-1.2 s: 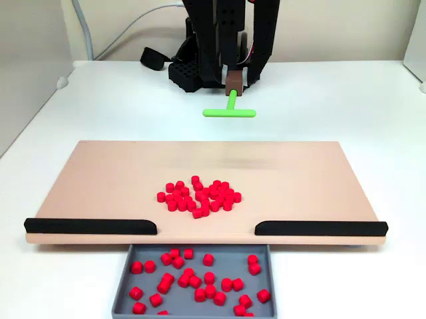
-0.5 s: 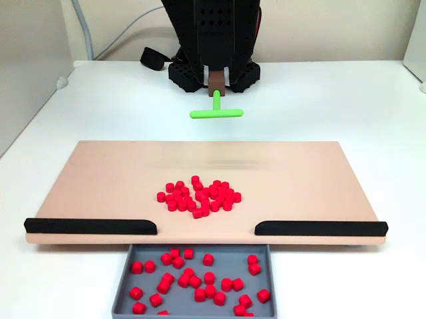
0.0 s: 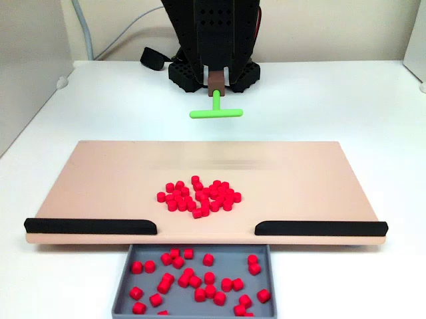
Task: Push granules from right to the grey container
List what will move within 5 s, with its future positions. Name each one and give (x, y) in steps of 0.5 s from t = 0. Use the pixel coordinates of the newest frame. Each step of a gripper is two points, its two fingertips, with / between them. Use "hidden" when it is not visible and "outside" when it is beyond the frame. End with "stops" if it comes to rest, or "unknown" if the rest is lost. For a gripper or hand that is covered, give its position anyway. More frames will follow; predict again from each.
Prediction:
green T-shaped pusher with brown handle: (216, 98) (215, 98) (214, 98) (213, 98) (212, 98) (199, 105) (170, 107) (142, 117) (119, 144) (114, 172) (117, 181)
gripper: (207, 82)/(219, 83) (207, 82)/(218, 82) (207, 82)/(219, 82) (207, 82)/(218, 82) (207, 82)/(218, 82) (182, 89)/(192, 88) (145, 88)/(155, 86) (110, 108)/(119, 103) (87, 139)/(93, 133) (76, 170)/(82, 163) (78, 186)/(85, 180)

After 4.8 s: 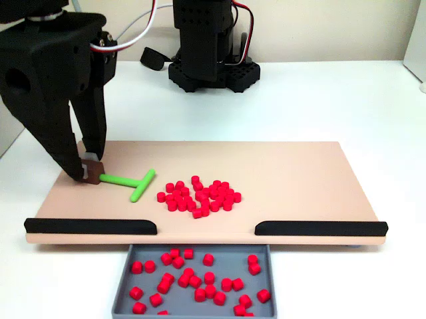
green T-shaped pusher with brown handle: (118, 179) (114, 185) (125, 186) (136, 188) (146, 189) (153, 191) (155, 183) (176, 108) (214, 82) (223, 85) (226, 87)
gripper: (81, 178)/(88, 171) (78, 187)/(85, 180) (90, 187)/(96, 180) (102, 188)/(109, 180) (110, 188)/(118, 181) (117, 189)/(125, 182) (118, 179)/(126, 172) (137, 94)/(148, 91) (209, 71)/(220, 72) (215, 69)/(227, 70) (218, 80)/(230, 81)

